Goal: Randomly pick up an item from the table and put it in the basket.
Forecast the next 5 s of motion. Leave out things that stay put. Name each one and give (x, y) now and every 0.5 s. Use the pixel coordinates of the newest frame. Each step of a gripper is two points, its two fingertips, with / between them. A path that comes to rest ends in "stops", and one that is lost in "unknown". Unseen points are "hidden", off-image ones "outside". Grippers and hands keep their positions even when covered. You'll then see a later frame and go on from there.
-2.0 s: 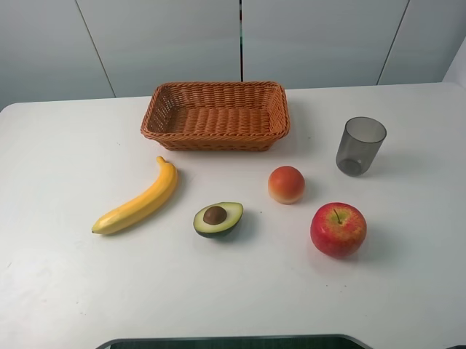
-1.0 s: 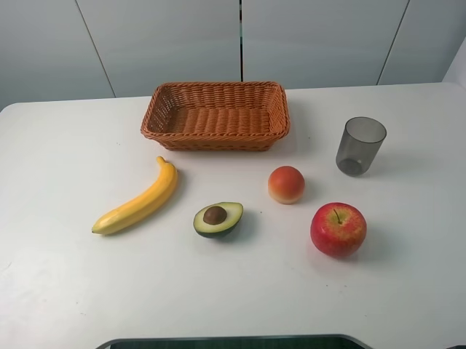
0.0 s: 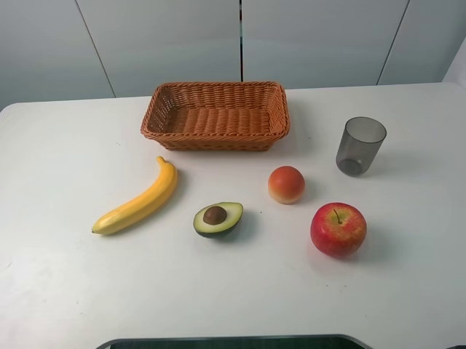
black robot gripper: outside outside outside outside outside (294, 207)/(363, 184) (233, 216)/(298, 188) (200, 210)/(266, 188) (185, 199)/(251, 189) (189, 200)/(253, 198) (191, 204)/(252, 206)

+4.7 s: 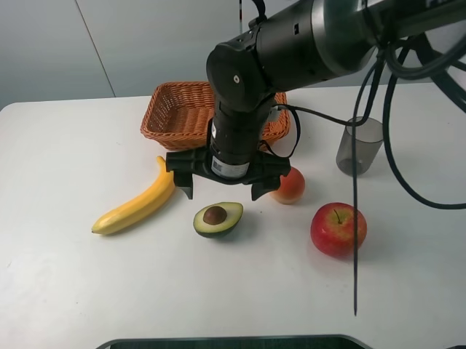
halved avocado with pit: (218, 220) (218, 220) (218, 220) (218, 220) (218, 222) (216, 215) (213, 207) (224, 169) (236, 129) (245, 107) (247, 117)
black robot gripper: (191, 200)/(253, 201) (190, 207)/(251, 210) (189, 214)/(248, 220) (191, 221)/(247, 227) (197, 223)/(241, 228) (194, 216)/(238, 220) (190, 209)/(236, 212) (203, 170)/(245, 171) (217, 129)/(255, 129) (228, 102)/(266, 100) (234, 101)/(280, 97)

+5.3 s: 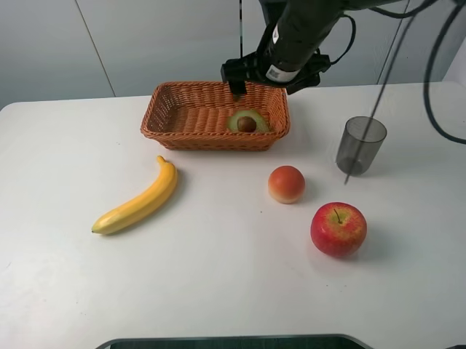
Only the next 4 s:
black robot gripper: (237, 100)/(288, 95) (329, 125)/(389, 119) (401, 137)/(465, 127) outside outside outside outside outside outside

